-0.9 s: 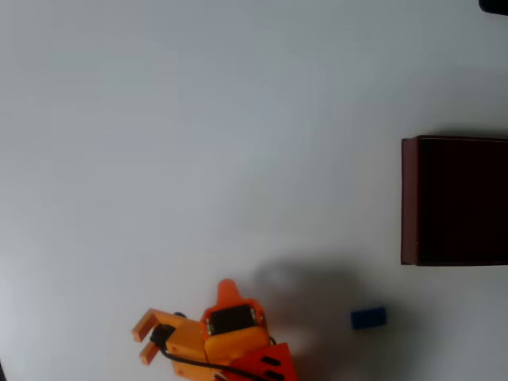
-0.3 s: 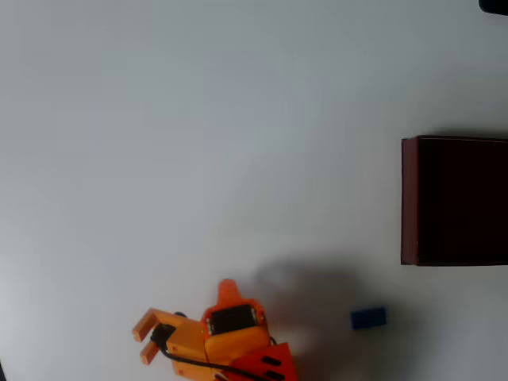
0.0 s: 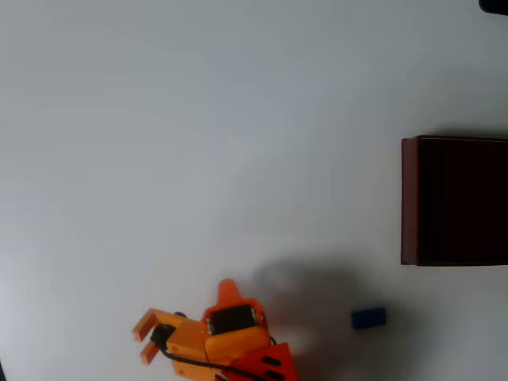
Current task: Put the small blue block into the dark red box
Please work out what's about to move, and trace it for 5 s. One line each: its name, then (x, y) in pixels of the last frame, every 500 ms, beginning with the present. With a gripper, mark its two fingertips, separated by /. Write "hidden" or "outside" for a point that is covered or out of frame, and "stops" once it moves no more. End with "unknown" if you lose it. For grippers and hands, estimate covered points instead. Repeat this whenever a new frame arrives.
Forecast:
orange robot gripper: (227, 281)/(229, 286) (227, 281)/(229, 286) (242, 267)/(245, 273) (363, 279)/(349, 292) (389, 313)/(367, 303) (382, 335)/(370, 310) (380, 341)/(373, 308) (378, 340)/(372, 307) (375, 339)/(370, 307) (373, 338)/(368, 307) (372, 331)/(367, 306)

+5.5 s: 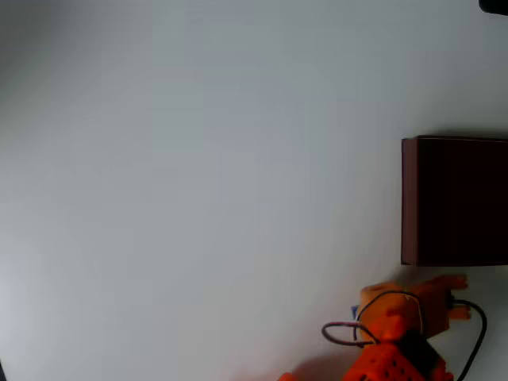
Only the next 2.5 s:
small blue block: (368, 314) (387, 325) hidden hidden hidden (465, 207)
orange robot gripper: (371, 324)/(367, 305) (400, 328)/(394, 311) (451, 289)/(438, 275) (480, 221)/(456, 208) (458, 215)/(428, 220) (295, 245)/(296, 253)

